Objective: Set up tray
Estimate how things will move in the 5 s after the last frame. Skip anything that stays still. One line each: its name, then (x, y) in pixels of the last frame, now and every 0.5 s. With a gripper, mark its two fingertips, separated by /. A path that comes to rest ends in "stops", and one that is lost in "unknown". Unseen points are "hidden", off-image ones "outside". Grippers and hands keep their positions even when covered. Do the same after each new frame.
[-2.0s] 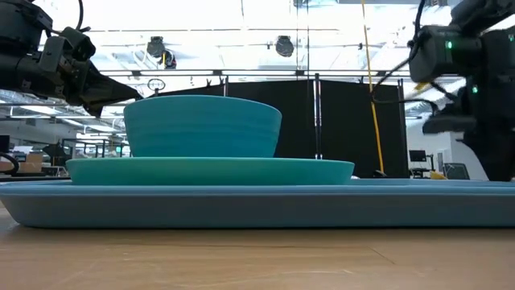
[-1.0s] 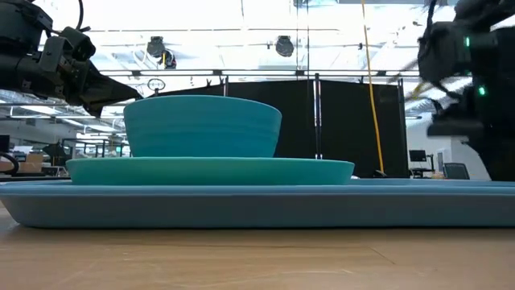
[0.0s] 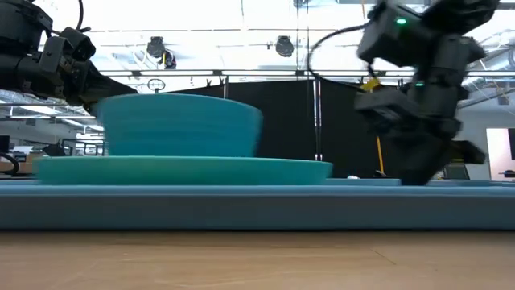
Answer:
blue tray: (262, 205) (253, 205) stops
teal bowl: (179, 130) (162, 129) stops
green plate: (183, 172) (166, 172) stops
yellow cloth napkin: (475, 184) (475, 184) (475, 184) (475, 184) (472, 184) (466, 184) (460, 184) (460, 184) (460, 184) (464, 181) (459, 182)
robot's right gripper: (422, 212)/(422, 212) (398, 188)/(398, 188) (405, 140)/(405, 140) (488, 172)/(488, 172) (502, 194)/(502, 194) (489, 169)/(489, 169) (486, 181)/(491, 180) (496, 194)/outside (493, 201)/outside (448, 175)/(467, 186) (478, 193)/(484, 194)

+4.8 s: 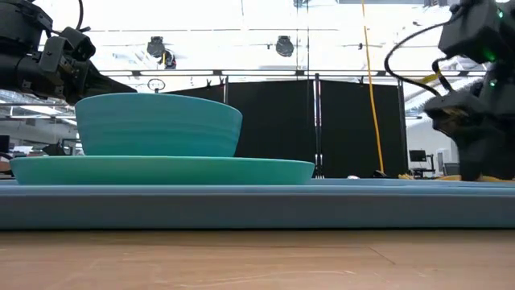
teal bowl: (159, 129) (159, 129) (159, 129) (159, 129) (159, 129) (159, 129) (159, 129) (163, 129) (171, 130) stops
green plate: (163, 172) (163, 172) (163, 172) (163, 172) (163, 172) (163, 172) (163, 172) (168, 172) (178, 172) stops
yellow cloth napkin: (463, 182) (455, 181) (423, 131) (401, 101) (416, 152) (418, 180) (414, 183) (408, 184) (413, 184) stops
robot's right gripper: (463, 185)/(479, 192) (461, 188)/(462, 188) (380, 95)/(380, 95) (381, 53)/(381, 53) (397, 116)/(397, 116) (399, 176)/(400, 177) (408, 181)/(418, 195) (379, 171)/(393, 187) (361, 160)/(376, 169) (361, 161)/(361, 161) (360, 165)/(360, 165)

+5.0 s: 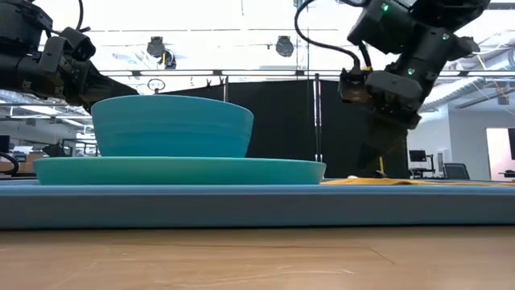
robot's right gripper: (360, 165)/(360, 165) (365, 196)/(365, 196) (385, 194)/(385, 194) (362, 164)/(362, 164) (295, 86)/(295, 86) (316, 118)/(317, 118) (307, 149)/(321, 152) (312, 163)/(327, 166) (314, 182)/(330, 184) (313, 182)/(322, 184) (315, 182)/(315, 182)

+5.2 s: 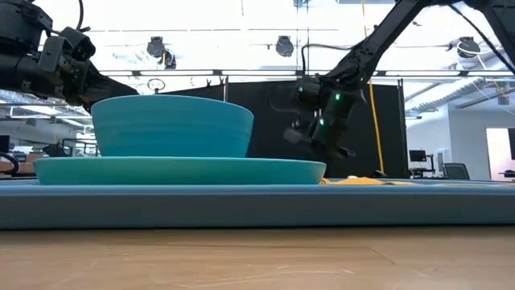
fork with orange handle: hidden (302, 103) (371, 105) (389, 149) (393, 168) (377, 180) (375, 182) (373, 187) stops
robot's right gripper: (307, 175)/(307, 175) (288, 100)/(289, 100) (351, 108)/(351, 108) (362, 144)/(362, 144) (368, 158)/(368, 158) (357, 175)/(357, 176) (356, 176)/(357, 177) (351, 169)/(365, 181) (333, 105)/(342, 113) (360, 153)/(367, 155) (361, 176)/(370, 178)

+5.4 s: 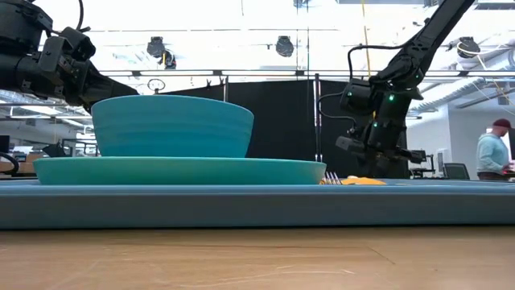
spoon with orange handle: (372, 182) (350, 158) (358, 126) (399, 112) (413, 158) (411, 179) (410, 178) (407, 179) (399, 186) stops
robot's right gripper: (363, 184)/(370, 185) (353, 178)/(354, 178) (325, 115)/(325, 115) (370, 118)/(370, 118) (385, 161)/(385, 161) (383, 176)/(383, 176) (380, 174)/(381, 174) (376, 170)/(381, 174) (370, 165)/(383, 175) (352, 107)/(359, 115) (446, 145)/(453, 145)

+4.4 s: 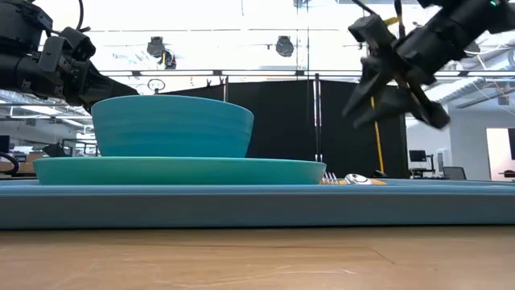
knife with cream handle: hidden hidden hidden hidden hidden hidden hidden hidden (384, 118) (426, 134) (461, 169)
robot's right gripper: (347, 114)/(356, 124) (444, 142)/(451, 142) (440, 162)/(450, 159) (435, 185)/(446, 184) (428, 173)/(438, 173) (437, 176)/(447, 175) (456, 194)/(468, 194) (437, 187)/(442, 188) (392, 114)/(396, 120) (433, 126)/(440, 134) (476, 172)/(490, 180)

